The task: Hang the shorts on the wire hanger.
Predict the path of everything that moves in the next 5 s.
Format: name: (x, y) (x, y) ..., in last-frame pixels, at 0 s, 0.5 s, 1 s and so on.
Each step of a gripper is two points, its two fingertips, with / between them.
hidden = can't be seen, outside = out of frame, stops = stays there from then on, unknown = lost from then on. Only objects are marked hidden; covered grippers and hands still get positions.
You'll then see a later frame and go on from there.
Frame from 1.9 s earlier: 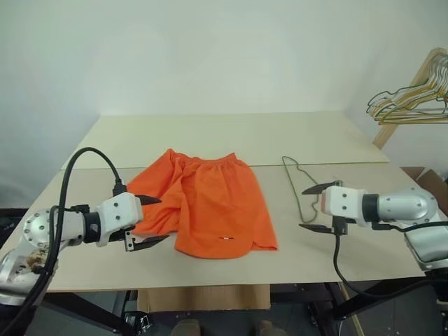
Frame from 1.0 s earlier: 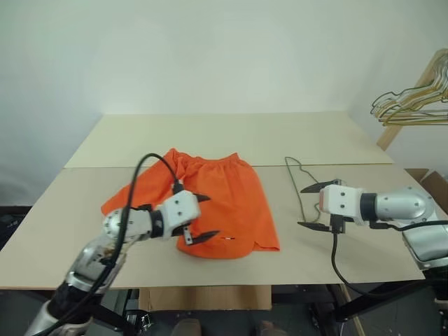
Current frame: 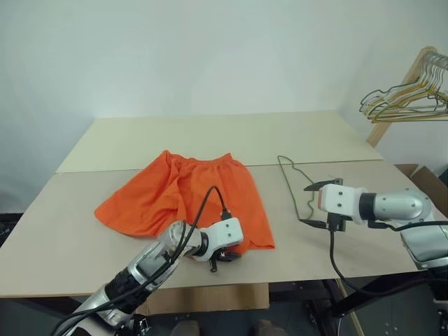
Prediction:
orange shorts: (193, 204) (177, 207) (162, 210) (152, 211) (150, 211) (149, 210) (148, 209) (161, 206) (186, 210) (183, 226) (186, 229)
green wire hanger: (299, 186) (298, 186) (297, 186) (297, 186) (295, 186) (293, 186) (293, 186) (291, 185) (282, 184) (288, 185) (291, 186)
left gripper: (237, 245)/(242, 255) (189, 250)/(192, 260) (141, 255)/(142, 264) (109, 254)/(111, 262) (113, 253)/(115, 258) (114, 251)/(116, 255) (113, 247)/(115, 251) (117, 237)/(118, 241) (119, 235)/(120, 239) (103, 266)/(104, 270) (108, 257)/(104, 276)
right gripper: (303, 190)/(298, 220) (301, 190)/(296, 220) (298, 191)/(295, 221) (278, 190)/(277, 218) (235, 188)/(239, 212) (214, 190)/(220, 208) (215, 196)/(218, 204) (233, 205)/(235, 209) (260, 230)/(262, 233) (262, 245)/(265, 249) (262, 251)/(267, 260)

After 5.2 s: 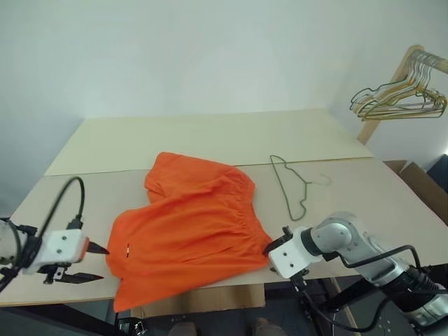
orange shorts: (188, 230) (188, 230) (183, 231) (179, 233) (177, 235) (176, 235) (178, 234) (179, 232) stops
green wire hanger: (292, 186) (293, 186) (287, 185) (282, 184) (280, 185) (275, 177) (252, 148) (215, 124) (201, 134) (195, 136) (170, 113)
left gripper: (110, 253)/(104, 278) (90, 216)/(90, 253) (139, 200)/(142, 239) (170, 197)/(175, 239) (171, 204)/(176, 245) (173, 186)/(184, 215) (184, 156)/(199, 166) (197, 139)/(206, 138) (194, 136)/(199, 135) (191, 137)/(194, 138) (160, 115)/(163, 117)
right gripper: (262, 253)/(268, 265) (262, 242)/(276, 275) (266, 205)/(278, 224) (270, 186)/(284, 188) (267, 193)/(276, 195) (266, 192)/(270, 194) (252, 177)/(254, 178) (225, 164)/(227, 163) (214, 176)/(218, 171) (209, 183)/(219, 171) (246, 179)/(247, 189)

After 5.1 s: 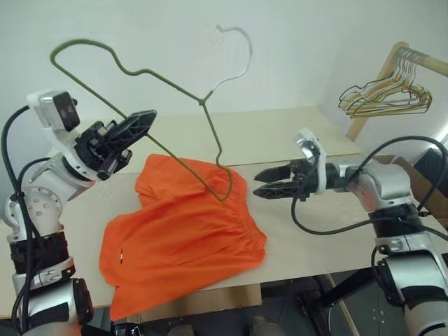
green wire hanger: (165, 108) (177, 117) (183, 120) (200, 117) (247, 160) (292, 211) (307, 232) (297, 228) (286, 219) (283, 218) (277, 215)
left gripper: (154, 111)/(157, 113) (166, 118)/(169, 122) (172, 121)/(174, 124) (183, 146)/(186, 158) (176, 187)/(177, 214) (170, 206)/(168, 239) (172, 211)/(169, 244) (172, 215)/(169, 248) (170, 215)/(169, 248) (170, 217)/(168, 251) (172, 219)/(170, 253)
right gripper: (253, 178)/(253, 192) (228, 185)/(231, 200) (218, 195)/(219, 206) (222, 194)/(222, 197) (262, 219)/(263, 221) (312, 257)/(313, 260) (333, 275)/(334, 278) (323, 270)/(324, 272) (311, 259)/(312, 261) (309, 257)/(309, 259) (302, 251)/(302, 253)

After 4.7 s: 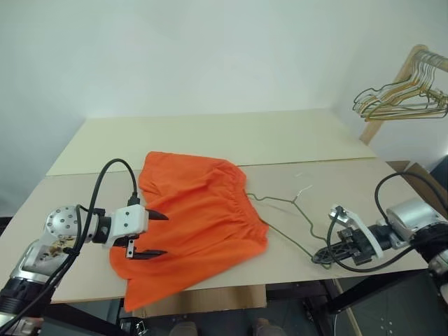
orange shorts: (186, 225) (185, 225) (184, 225) (182, 224) (180, 223) (176, 222) (171, 221) (169, 224) stops
green wire hanger: (284, 220) (273, 211) (261, 201) (250, 192) (242, 180) (230, 173) (218, 167) (211, 168) (209, 170) (209, 172) (209, 165)
left gripper: (169, 219)/(168, 252) (173, 220)/(171, 253) (175, 219)/(172, 253) (176, 219)/(173, 252) (177, 196)/(175, 228) (179, 157)/(177, 189) (181, 118)/(179, 150) (177, 138)/(176, 162) (174, 148)/(174, 163) (172, 153)/(175, 162) (171, 147)/(175, 154)
right gripper: (311, 258)/(312, 260) (295, 247)/(296, 249) (281, 238)/(282, 240) (268, 230)/(269, 233) (259, 217)/(260, 219) (253, 209)/(254, 211) (246, 201)/(247, 203) (243, 200)/(244, 202) (242, 196)/(242, 201) (242, 190)/(240, 200) (269, 198)/(259, 215)

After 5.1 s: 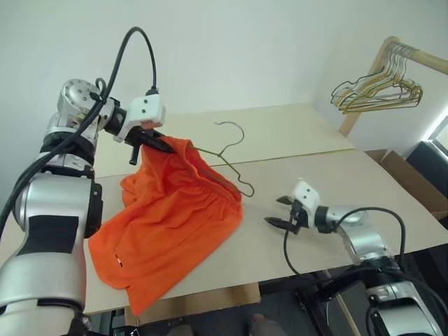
orange shorts: (166, 223) (163, 223) (162, 222) (166, 221) (172, 220) (175, 221) (177, 222) (188, 216) (202, 212) (207, 208) (211, 205)
green wire hanger: (209, 164) (206, 162) (206, 159) (203, 157) (198, 156) (194, 160) (189, 165) (195, 161) (202, 160) (207, 156) (208, 155)
left gripper: (171, 145)/(175, 152) (169, 144)/(173, 150) (168, 142)/(172, 148) (164, 140)/(168, 146) (157, 140)/(160, 145) (151, 144)/(154, 150) (144, 148)/(147, 154) (152, 148)/(155, 154) (162, 157)/(165, 161) (166, 155)/(169, 159) (169, 158)/(172, 163)
right gripper: (276, 200)/(264, 218) (239, 202)/(226, 213) (233, 208)/(228, 213) (236, 208)/(235, 210) (246, 204)/(245, 207) (249, 202)/(248, 205) (251, 199)/(251, 202) (250, 184)/(249, 187) (246, 166)/(245, 169) (246, 160)/(244, 164) (252, 158)/(248, 166)

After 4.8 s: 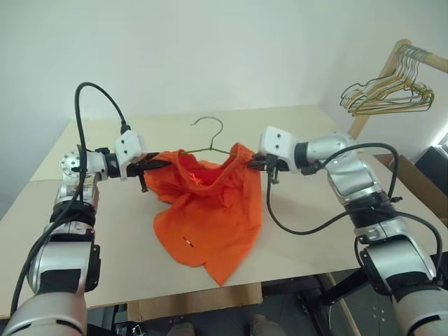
orange shorts: (210, 207) (212, 204) (213, 204) (214, 206) (214, 210) (215, 213) (219, 214) (236, 209) (272, 200) (308, 191) (330, 188)
green wire hanger: (208, 156) (209, 154) (210, 155) (215, 156) (216, 160) (218, 163) (225, 162) (252, 156) (301, 145) (351, 135) (382, 128)
left gripper: (169, 158)/(171, 163) (170, 158)/(174, 163) (171, 160)/(174, 165) (174, 159)/(177, 164) (176, 162)/(180, 168) (179, 166)/(182, 171) (171, 154)/(177, 169) (164, 138)/(176, 164) (173, 128)/(185, 157) (181, 119)/(195, 150) (188, 116)/(202, 148)
right gripper: (249, 160)/(246, 165) (256, 156)/(251, 169) (255, 148)/(251, 160) (255, 157)/(251, 170) (253, 163)/(247, 175) (250, 170)/(244, 179) (255, 175)/(250, 180) (277, 173)/(274, 177) (319, 167)/(316, 171) (361, 161)/(359, 165) (387, 155)/(385, 160)

